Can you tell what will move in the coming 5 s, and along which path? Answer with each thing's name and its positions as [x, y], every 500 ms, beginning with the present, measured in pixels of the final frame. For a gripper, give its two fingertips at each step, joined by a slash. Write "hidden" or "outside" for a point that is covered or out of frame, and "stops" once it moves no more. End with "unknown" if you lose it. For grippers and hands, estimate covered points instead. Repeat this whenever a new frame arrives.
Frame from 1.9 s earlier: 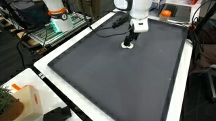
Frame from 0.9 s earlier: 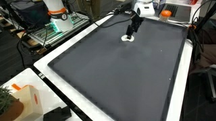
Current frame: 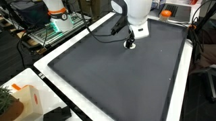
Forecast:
white dough lump: [130, 45] [127, 41] [130, 39] [132, 36] [132, 38] [132, 41] [132, 44] stops
gripper: [130, 47]/[136, 37] [128, 43]/[133, 34] [130, 38]/[135, 28] [132, 37]/[136, 26] [132, 44]/[138, 33] [130, 52]/[135, 42] [130, 44]/[134, 34] [130, 40]/[135, 31] [130, 31]/[137, 25] [133, 22]/[141, 17] [133, 27]/[140, 21]

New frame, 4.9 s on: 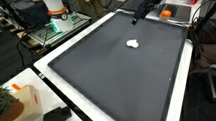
gripper: [133, 24]/[141, 19] [133, 34]/[140, 27] [135, 37]/[141, 29] [135, 39]/[140, 31] [133, 38]/[139, 32] [133, 40]/[138, 34] [133, 40]/[138, 34] [131, 41]/[136, 36] [133, 39]/[139, 33] [138, 34]/[144, 30] [143, 36]/[149, 31]

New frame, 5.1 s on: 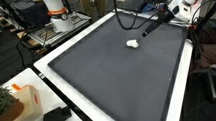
gripper: [143, 36]/[149, 32] [142, 37]/[148, 33] [143, 37]/[150, 33] [149, 37]/[157, 32] [138, 31]/[146, 26] [138, 30]/[146, 26] [139, 36]/[147, 32] [132, 34]/[141, 31] [130, 34]/[140, 31] [128, 39]/[137, 35] [128, 39]/[138, 34]

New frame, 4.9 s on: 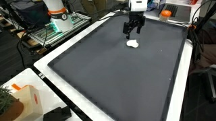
gripper: [128, 39]/[137, 34] [128, 40]/[137, 34] [126, 40]/[134, 33] [126, 39]/[135, 32] [131, 38]/[140, 31] [128, 34]/[134, 27] [127, 35]/[134, 28] [129, 32]/[136, 25] [128, 33]/[136, 27] [131, 33]/[139, 27] [133, 34]/[141, 28]

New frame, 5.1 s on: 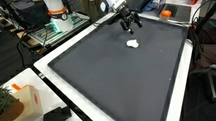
gripper: [134, 33]/[141, 27] [130, 31]/[138, 24] [120, 38]/[128, 30] [123, 21]/[130, 15] [127, 11]/[134, 6] [124, 23]/[128, 18] [119, 31]/[124, 24] [123, 39]/[127, 29] [124, 47]/[128, 36] [128, 47]/[131, 38] [129, 48]/[130, 41]

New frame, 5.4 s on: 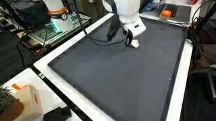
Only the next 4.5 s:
white dough lump: [133, 43] [130, 44] [128, 46] [126, 46] [127, 41] [128, 41] [127, 43] [126, 43] [124, 45] [124, 43]
gripper: [129, 46]/[130, 43] [121, 48]/[121, 47] [123, 45]/[123, 44] [123, 50]/[125, 45] [121, 48]/[125, 40] [122, 46]/[126, 39] [122, 51]/[126, 44] [121, 50]/[125, 43] [120, 50]/[123, 44] [124, 49]/[125, 44]

